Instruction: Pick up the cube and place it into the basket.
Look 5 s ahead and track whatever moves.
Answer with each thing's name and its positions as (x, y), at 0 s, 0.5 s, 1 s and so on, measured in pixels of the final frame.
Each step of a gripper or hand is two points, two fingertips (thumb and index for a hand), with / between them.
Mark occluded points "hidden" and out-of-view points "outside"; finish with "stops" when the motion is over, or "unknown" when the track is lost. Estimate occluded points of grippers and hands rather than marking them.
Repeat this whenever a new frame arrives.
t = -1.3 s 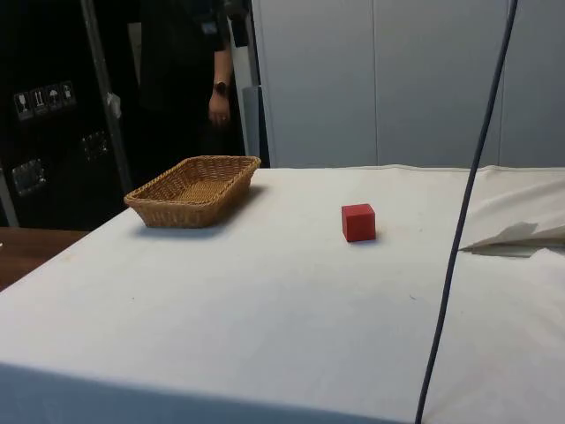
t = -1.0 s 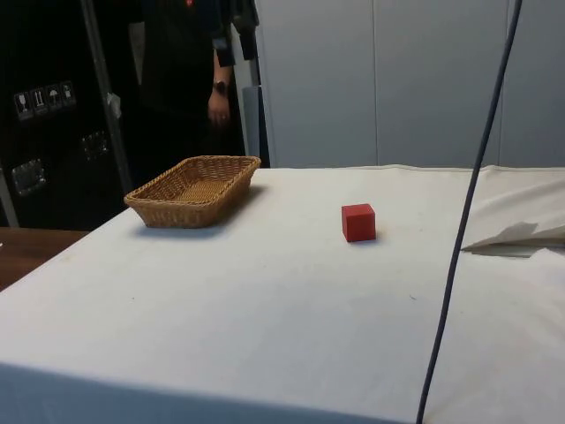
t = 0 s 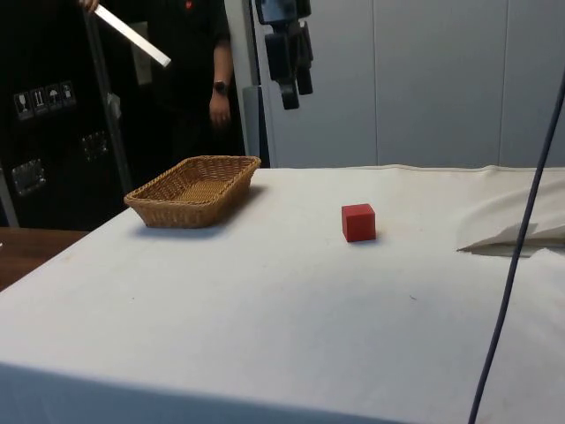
red cube: (358, 223) (358, 223) (358, 223) (358, 223) (358, 223) (358, 223) (358, 223) (358, 221) (354, 216) (332, 189) (309, 163)
white flat stick: (128, 33) (122, 37) (118, 41) stops
robot gripper: (291, 108)/(306, 93) (318, 122)/(328, 105) (335, 138)/(343, 118) (347, 159)/(352, 137) (358, 178)/(358, 157) (363, 200)/(362, 181) (362, 224)/(361, 205) (363, 230)/(361, 213) (357, 226)/(356, 210) (334, 199)/(333, 183) (311, 172)/(311, 158)

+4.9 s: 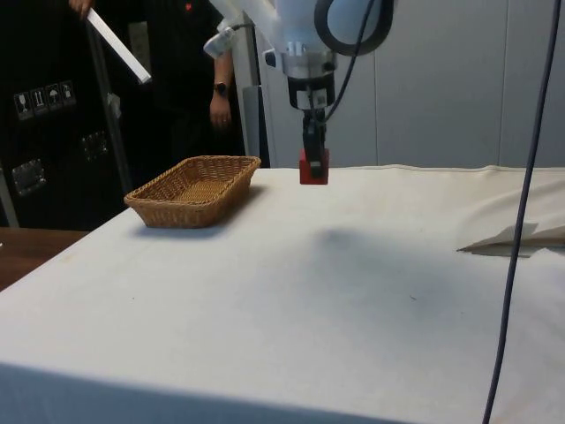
red cube: (314, 167) (289, 146) (261, 134) (233, 124) (206, 127) (192, 138) (192, 154) (191, 171) (189, 184) (189, 189) (189, 189)
white flat stick: (116, 42) (116, 42) (116, 42) (116, 42) (116, 42) (116, 42) (116, 42) (116, 42) (122, 40) (129, 38) (128, 38)
robot gripper: (316, 177)/(315, 162) (290, 155)/(292, 141) (261, 142)/(265, 130) (232, 132)/(238, 120) (204, 134)/(213, 122) (189, 145)/(199, 132) (188, 161)/(199, 148) (187, 179)/(198, 166) (185, 189)/(199, 173) (182, 184)/(204, 164) (181, 170)/(205, 148)
human hand on the right: (211, 120)/(217, 129) (211, 120)/(217, 129) (211, 120)/(217, 129) (211, 120)/(217, 129) (211, 120)/(217, 129) (211, 121)/(217, 130) (212, 121)/(217, 130) (212, 121)/(217, 129) (211, 120)/(217, 128) outside (160, 65)/(154, 72)

